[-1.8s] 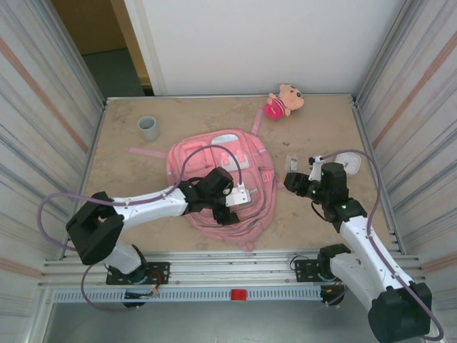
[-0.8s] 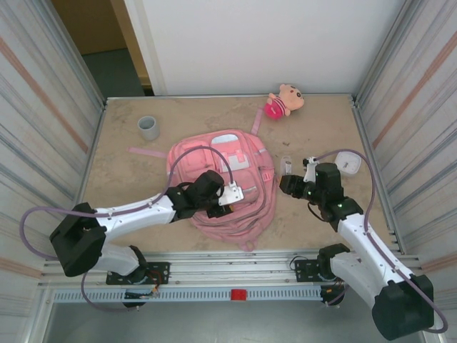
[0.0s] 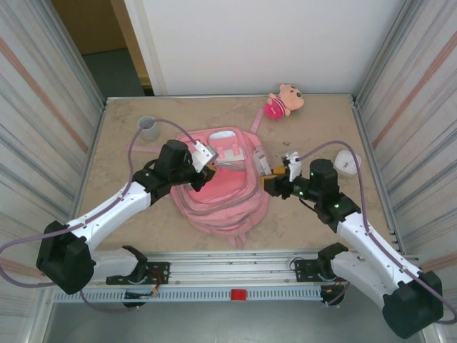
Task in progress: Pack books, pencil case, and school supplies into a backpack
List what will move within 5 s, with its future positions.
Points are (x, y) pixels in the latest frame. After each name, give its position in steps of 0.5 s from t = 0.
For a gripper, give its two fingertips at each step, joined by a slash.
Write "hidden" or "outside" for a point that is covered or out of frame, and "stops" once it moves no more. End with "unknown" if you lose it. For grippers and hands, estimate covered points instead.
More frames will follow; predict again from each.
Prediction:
small clear plastic stationery case: (262, 162) (243, 182) (228, 184) (223, 181) (222, 180) (222, 180) (223, 179) (225, 173) (226, 172) stops
robot's right gripper: (261, 177)/(268, 171) (241, 202)/(245, 191) (236, 193)/(245, 179) (250, 185)/(257, 180) (226, 192)/(232, 190) (223, 185)/(229, 184) (215, 194)/(221, 191) (228, 174)/(236, 174) (229, 173)/(236, 172) (223, 180)/(230, 180) (226, 168)/(231, 168)

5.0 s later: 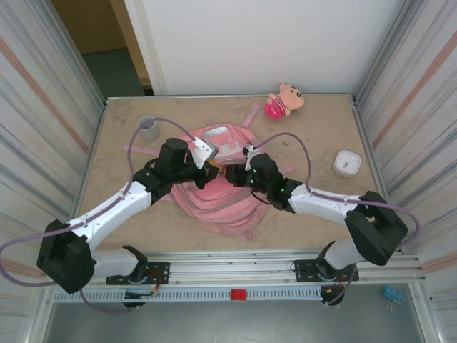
pink backpack: (220, 179) (220, 181) (219, 181) (219, 181) (222, 181) (226, 182) (231, 181) (235, 181) stops
robot's left gripper: (221, 167)/(221, 167) (224, 172)/(233, 184) (223, 193)/(233, 205) (209, 180)/(225, 189) (178, 186)/(196, 185) (186, 183)/(201, 187) (207, 188)/(218, 203) (208, 183)/(217, 201) (218, 193)/(220, 202) (222, 201)/(222, 201) (227, 204)/(227, 204)
robot's right gripper: (226, 168)/(231, 168) (245, 173)/(255, 170) (252, 177)/(266, 169) (231, 208)/(236, 189) (221, 207)/(220, 201) (234, 194)/(233, 192) (243, 192)/(243, 191) (243, 192)/(243, 191) (244, 191)/(244, 189) (243, 189)/(243, 188) (242, 190)/(246, 177)

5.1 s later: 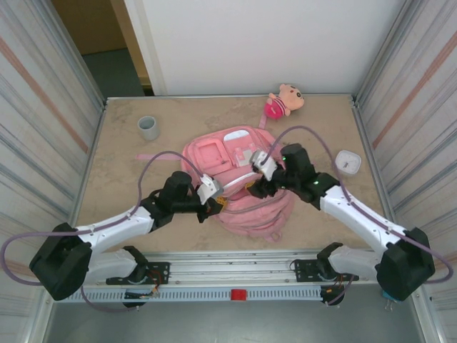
pink backpack: (238, 181) (237, 178) (237, 177) (239, 177) (239, 177) (236, 177) (231, 179) (227, 181) (221, 183) stops
robot's left gripper: (227, 203)/(227, 204) (220, 204)/(220, 204) (232, 209)/(232, 210) (235, 207)/(235, 207) (228, 205)/(228, 205) (227, 205)/(227, 205) (227, 210)/(227, 210) (231, 206)/(231, 206) (238, 206)/(238, 206) (246, 204)/(249, 207) (238, 188)/(246, 206)
robot's right gripper: (246, 184)/(253, 170) (265, 181)/(274, 183) (259, 185)/(263, 187) (266, 174)/(276, 181) (268, 182)/(277, 189) (270, 182)/(274, 185) (260, 184)/(261, 186) (257, 185)/(258, 186) (246, 189)/(247, 190) (245, 187)/(247, 188) (247, 180)/(257, 185)

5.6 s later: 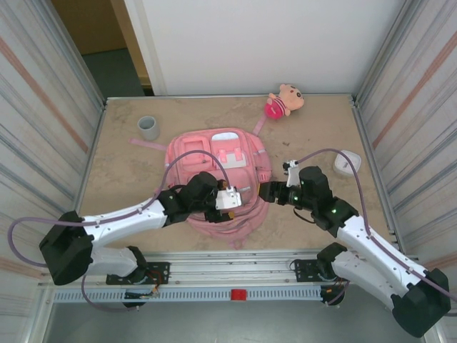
robot's left gripper: (229, 189)/(233, 211) (229, 194)/(232, 208) (227, 195)/(228, 197) (226, 194)/(227, 196) (226, 193)/(227, 195) (225, 189)/(226, 190) (226, 189)/(233, 204) (231, 187)/(238, 199) (233, 195)/(234, 197) stops
robot's right gripper: (258, 186)/(268, 186) (260, 193)/(270, 191) (255, 188)/(263, 184) (241, 202)/(250, 195) (240, 195)/(242, 193) (253, 185)/(254, 185) (249, 194)/(250, 194) (245, 197)/(246, 197) (243, 195)/(244, 195) stops

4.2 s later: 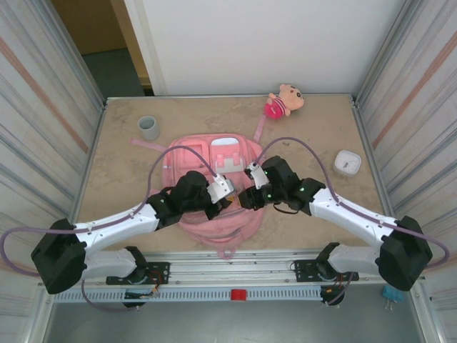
pink backpack: (214, 189) (214, 190) (214, 190) (213, 190) (213, 191) (214, 192) (213, 190) (213, 186) (216, 180) (234, 170) (236, 172)
robot's left gripper: (233, 197)/(234, 198) (232, 197)/(233, 198) (231, 197)/(232, 198) (230, 198)/(231, 199) (229, 198)/(230, 199) (232, 200)/(232, 202) (233, 198)/(237, 210) (190, 184)/(212, 189) (185, 196)/(200, 195) (203, 178)/(216, 177) (202, 186)/(215, 185)
robot's right gripper: (238, 199)/(242, 197) (239, 198)/(242, 196) (243, 194)/(243, 194) (239, 199)/(241, 198) (240, 200)/(240, 200) (247, 191)/(247, 191) (248, 185)/(254, 184) (243, 176)/(261, 175) (242, 192)/(254, 192) (256, 191)/(268, 193) (260, 193)/(273, 195)

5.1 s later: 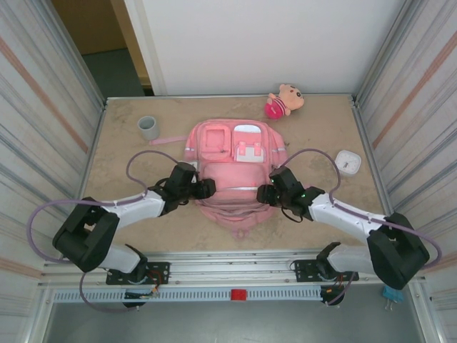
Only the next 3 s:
robot's left gripper: (202, 187)/(214, 186) (200, 190)/(213, 189) (162, 164)/(188, 166) (131, 174)/(159, 174) (138, 167)/(163, 168) (132, 159)/(157, 157) (133, 159)/(158, 158)
robot's right gripper: (261, 193)/(273, 195) (267, 189)/(282, 192) (294, 145)/(321, 147) (310, 152)/(335, 155) (307, 154)/(331, 157) (306, 161)/(328, 163) (304, 160)/(326, 162)

